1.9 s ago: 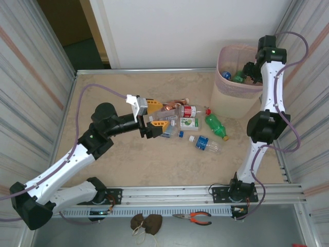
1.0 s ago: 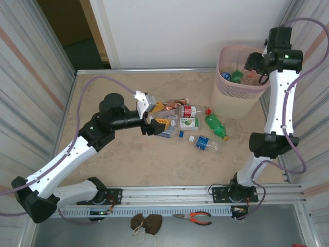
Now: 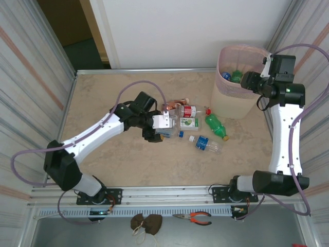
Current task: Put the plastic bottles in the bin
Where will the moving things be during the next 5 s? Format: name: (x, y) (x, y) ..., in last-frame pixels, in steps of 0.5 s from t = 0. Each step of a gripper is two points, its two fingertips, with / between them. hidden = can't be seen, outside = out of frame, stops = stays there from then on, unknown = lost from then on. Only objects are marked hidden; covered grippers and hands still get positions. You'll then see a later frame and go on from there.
clear bottle with blue cap: (168, 132) (168, 132) (168, 132) (167, 133) (167, 135) (169, 131) (173, 117) (171, 112) (169, 107) stops
robot's left gripper: (162, 122)/(162, 138) (164, 125)/(162, 140) (167, 123)/(165, 135) (162, 126)/(161, 138) (159, 132)/(159, 141) (160, 129)/(160, 138) (165, 118)/(168, 128) (170, 105)/(173, 117) (169, 102)/(170, 116) (173, 108)/(173, 122) (172, 105)/(172, 120)
robot's right gripper: (247, 80)/(260, 84) (246, 86)/(260, 90) (246, 85)/(260, 89) (245, 85)/(259, 89) (245, 85)/(259, 89) (240, 85)/(253, 88) (227, 84)/(237, 85) (207, 91)/(218, 81) (186, 113)/(192, 91) (166, 116)/(168, 95) (165, 115)/(167, 98)

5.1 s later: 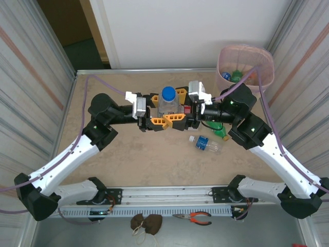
clear bottle with blue cap: (168, 105) (176, 89) (185, 73) (217, 61) (239, 57) (239, 61) (238, 64) (237, 66) stops
robot's left gripper: (172, 105)/(172, 120) (170, 102)/(171, 122) (167, 105)/(171, 124) (167, 106)/(171, 124) (162, 106)/(167, 125) (155, 108)/(161, 127) (154, 107)/(161, 126) (157, 107)/(164, 125) (164, 102)/(170, 116) (161, 104)/(166, 117) (158, 109)/(163, 121)
robot's right gripper: (165, 115)/(167, 98) (165, 111)/(167, 97) (180, 80)/(187, 71) (225, 50)/(232, 52) (238, 53)/(241, 61) (240, 55)/(240, 65) (238, 54)/(237, 70) (244, 45)/(243, 63) (238, 49)/(245, 62) (243, 60)/(253, 72) (247, 62)/(258, 73)

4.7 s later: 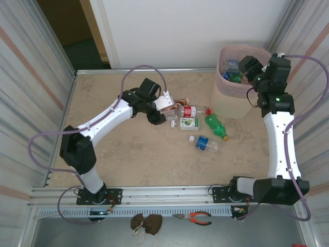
square clear bottle with purple label: (164, 117) (164, 117) (164, 117) (164, 118) (161, 116) (160, 109) (162, 96) (164, 84) (170, 91) stops
brown coffee bottle: (175, 104) (175, 104) (174, 104) (174, 101) (172, 98) (172, 96) (172, 98) (174, 102) stops
robot's left gripper: (158, 106)/(164, 119) (156, 110)/(162, 121) (160, 117)/(163, 126) (160, 119)/(162, 125) (156, 118)/(159, 124) (155, 113)/(158, 119) (160, 99)/(164, 106) (164, 88)/(167, 97) (172, 96)/(172, 107) stops
robot's right gripper: (245, 61)/(255, 73) (247, 62)/(258, 74) (248, 63)/(258, 74) (248, 64)/(258, 75) (247, 65)/(258, 76) (237, 67)/(247, 75) (221, 68)/(230, 70) (193, 82)/(199, 71) (174, 96)/(175, 79) (172, 97)/(172, 85) (171, 97)/(171, 88)

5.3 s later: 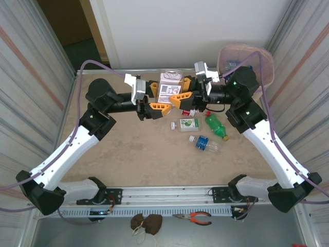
square clear bottle with purple label: (169, 90) (190, 70) (215, 54) (234, 49) (237, 54) (241, 58) (243, 60) (243, 61) stops
robot's left gripper: (171, 92)/(171, 106) (162, 89)/(166, 108) (159, 91)/(163, 110) (159, 90)/(164, 109) (168, 91)/(172, 108) (168, 91)/(172, 107) (168, 91)/(171, 107) (168, 91)/(171, 106) (168, 92)/(172, 107) (168, 91)/(174, 104) (162, 88)/(168, 99)
robot's right gripper: (171, 97)/(171, 88) (178, 88)/(180, 80) (217, 56)/(224, 52) (241, 55)/(248, 50) (247, 56)/(252, 50) (243, 59)/(247, 54) (245, 63)/(248, 57) (243, 67)/(253, 54) (240, 71)/(252, 57) (241, 65)/(259, 60) (241, 69)/(256, 71)

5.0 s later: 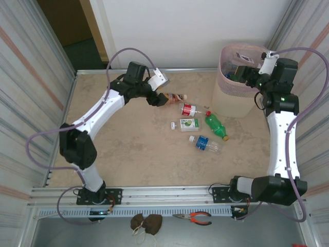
brown coffee bottle: (172, 99) (172, 99) (172, 99) (172, 99) (172, 100) (172, 100) (170, 99) (169, 90) (170, 80) (179, 83) (188, 87)
robot's left gripper: (162, 88)/(168, 99) (164, 81)/(170, 92) (163, 90)/(169, 101) (164, 92)/(170, 103) (164, 96)/(169, 105) (164, 100)/(168, 108) (162, 102)/(165, 108) (161, 93)/(166, 99) (165, 85)/(170, 91) (179, 88)/(182, 97) (183, 91)/(186, 101)
robot's right gripper: (240, 69)/(256, 71) (240, 72)/(255, 74) (240, 73)/(257, 75) (238, 77)/(254, 78) (236, 79)/(253, 80) (237, 79)/(253, 80) (233, 79)/(250, 80) (216, 81)/(231, 80) (200, 80)/(210, 80) (197, 68)/(203, 71) (199, 67)/(202, 69)

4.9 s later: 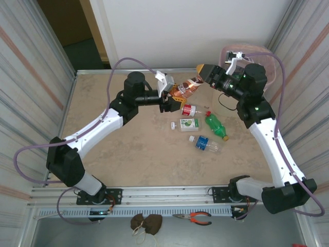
brown coffee bottle: (188, 87) (190, 85) (202, 78) (230, 65) (238, 60) (232, 60) (227, 65) (227, 72) (227, 77) stops
robot's left gripper: (183, 92)/(186, 101) (183, 89)/(187, 102) (176, 87)/(182, 102) (172, 90)/(179, 105) (171, 91)/(178, 106) (170, 92)/(177, 107) (167, 91)/(174, 107) (166, 92)/(173, 107) (166, 94)/(173, 108) (174, 106)/(180, 119) (173, 114)/(176, 128)
robot's right gripper: (198, 67)/(202, 69) (199, 67)/(202, 68) (218, 56)/(221, 58) (248, 46)/(252, 49) (257, 43)/(261, 45) (236, 41)/(242, 40) (221, 60)/(228, 56) (220, 64)/(232, 59) (226, 66)/(234, 66) (224, 83)/(232, 84) (227, 96)/(235, 98)

